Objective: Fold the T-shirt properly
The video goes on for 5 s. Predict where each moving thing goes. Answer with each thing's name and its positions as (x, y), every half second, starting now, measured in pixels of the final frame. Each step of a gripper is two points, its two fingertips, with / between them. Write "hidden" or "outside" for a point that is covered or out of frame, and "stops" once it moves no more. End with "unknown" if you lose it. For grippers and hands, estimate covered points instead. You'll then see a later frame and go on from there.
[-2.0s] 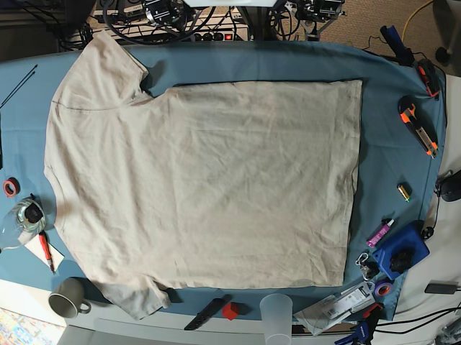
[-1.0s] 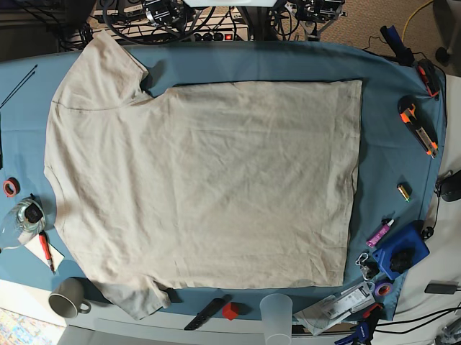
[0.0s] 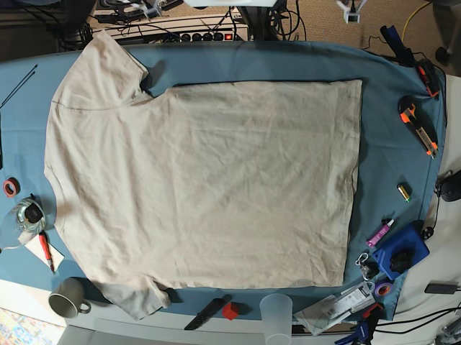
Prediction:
robot's left gripper: outside outside (357, 29)/(356, 29) (358, 44)/(358, 44) (358, 44)/(358, 44) (358, 44)/(358, 44) (358, 47)/(358, 47) (358, 47)/(358, 47) (359, 67)/(359, 67) (357, 107)/(344, 107) (353, 97)/(342, 98)
robot's right gripper: outside outside (91, 31)/(90, 32) (78, 40)/(77, 40) (75, 51)/(54, 54) (70, 63)/(53, 62) (85, 53)/(72, 51) (96, 56)/(84, 55) (103, 57)/(92, 56) stops

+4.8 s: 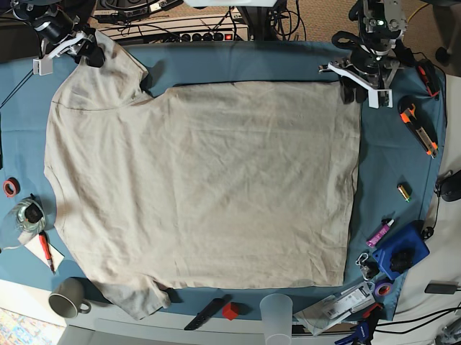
beige T-shirt: (196, 181) (196, 181) (196, 181) (196, 181) (196, 181) (195, 181) (199, 176) (210, 162) (212, 159) (214, 159) (219, 165)
robot's left gripper: (357, 105)/(345, 106) (336, 98)/(331, 99) (336, 97)/(336, 97) (364, 113)/(343, 114) (374, 97)/(357, 103) (331, 92)/(320, 97) (348, 90)/(347, 91) (359, 63)/(357, 64) (373, 66)/(371, 67) (377, 72)/(376, 73) (390, 90)/(388, 90)
robot's right gripper: (106, 56)/(94, 55) (105, 56)/(95, 55) (94, 61)/(93, 61) (94, 58)/(94, 58) (96, 56)/(95, 56) (95, 56)/(94, 56) (83, 66)/(82, 66) (65, 55)/(64, 55) (54, 56)/(54, 56) (63, 77)/(63, 77) (61, 89)/(60, 89)

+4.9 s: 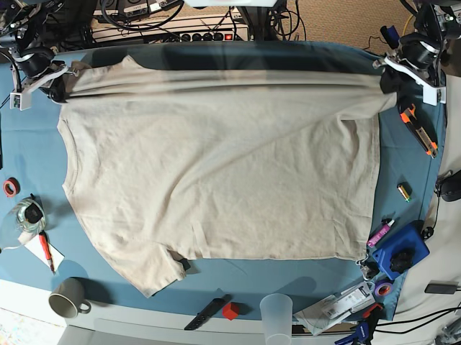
beige T-shirt: (218, 165) (227, 161) (233, 158) (233, 158) (233, 158) (233, 158) (231, 157) (230, 159) (230, 164) stops
robot's left gripper: (393, 93)/(391, 93) (388, 78)/(386, 79) (384, 75)/(383, 75) (381, 77)/(379, 78) (380, 79)/(378, 79) stops
robot's right gripper: (62, 90)/(62, 90) (19, 71)/(18, 71) (22, 73)/(22, 73) (54, 79)/(43, 79) (148, 69)/(138, 75) (166, 77)/(159, 82) (137, 95)/(136, 96) (73, 115)/(73, 115) (102, 96)/(91, 99) (139, 96)/(128, 100) (143, 95)/(142, 96)

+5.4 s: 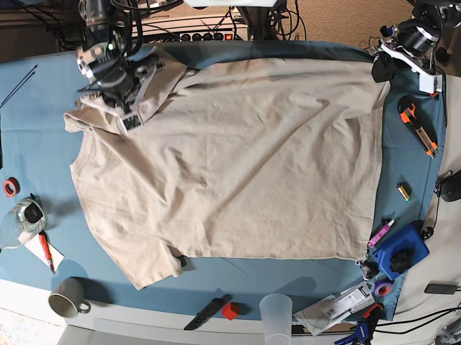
beige T-shirt: (229, 162) (227, 158) (228, 156) (228, 156) (228, 156) (226, 156) (225, 155) (226, 153) (225, 156) stops
robot's left gripper: (380, 82)/(379, 82) (380, 82)/(379, 82) (383, 86)/(382, 86) (385, 93)/(383, 93) (379, 87)/(377, 88) (350, 74)/(349, 73) (347, 77)/(346, 76) (347, 77)/(345, 76) (358, 78)/(356, 77) (361, 80)/(359, 79) (388, 69)/(386, 69)
robot's right gripper: (128, 96)/(127, 97) (100, 77)/(99, 78) (74, 78)/(74, 78) (74, 99)/(74, 99) (126, 58)/(114, 63) (149, 52)/(137, 57) (162, 46)/(150, 51) (138, 48)/(137, 48) (126, 59)/(124, 59) (95, 66)/(94, 66) (87, 61)/(86, 61)

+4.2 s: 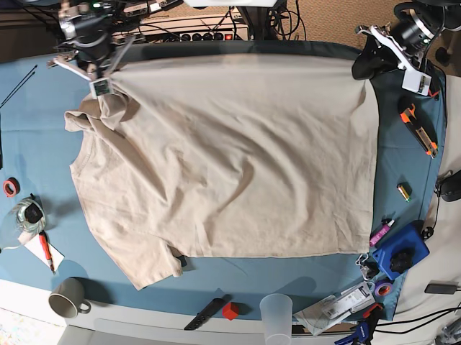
beige T-shirt: (224, 158) (224, 157) (225, 157) (225, 156) (224, 167) (222, 178) (218, 183) (216, 187) (216, 190) stops
robot's left gripper: (361, 80)/(359, 79) (366, 76)/(363, 76) (388, 69)/(386, 69) (386, 71)/(384, 71) (395, 97)/(393, 97) (394, 108)/(392, 108) (395, 132)/(393, 132) (380, 152)/(378, 152) (378, 168)/(376, 168) (371, 183)/(369, 183) (370, 193)/(368, 193)
robot's right gripper: (103, 66)/(101, 66) (96, 67)/(95, 67) (87, 69)/(86, 70) (64, 89)/(63, 90) (65, 102)/(64, 103) (65, 126)/(64, 126) (61, 146)/(61, 146) (74, 163)/(73, 163) (78, 193)/(78, 192) (90, 194)/(89, 194) (88, 192)/(87, 192)

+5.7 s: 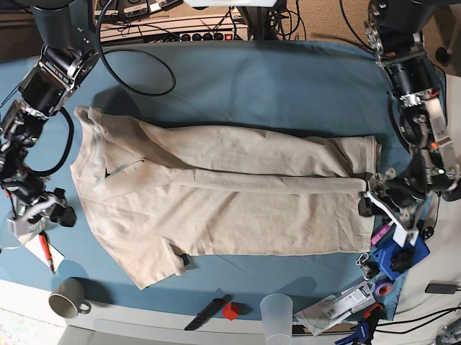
beige T-shirt: (214, 192) (214, 192) (214, 192) (214, 192) (214, 192) (213, 190) (211, 184) (209, 163) (205, 143) (209, 133) (211, 130)
purple glue tube: (381, 233) (381, 233) (381, 233) (381, 233) (381, 233) (381, 233) (382, 233) (391, 228) stops
robot's left gripper: (377, 213)/(361, 214) (390, 177)/(374, 176) (377, 158)/(362, 158) (373, 151)/(358, 152) (371, 151)/(356, 152) (363, 151)/(361, 151) (371, 147)/(369, 147) (373, 117)/(371, 116) (369, 90)/(367, 90) (391, 89)/(389, 89) (386, 91)/(378, 90)
robot's right gripper: (78, 217)/(69, 214) (65, 200)/(56, 198) (51, 160)/(42, 156) (66, 143)/(57, 139) (99, 143)/(91, 139) (99, 140)/(98, 139) (72, 137)/(72, 136) (71, 127)/(70, 126) (62, 90)/(61, 90) stops

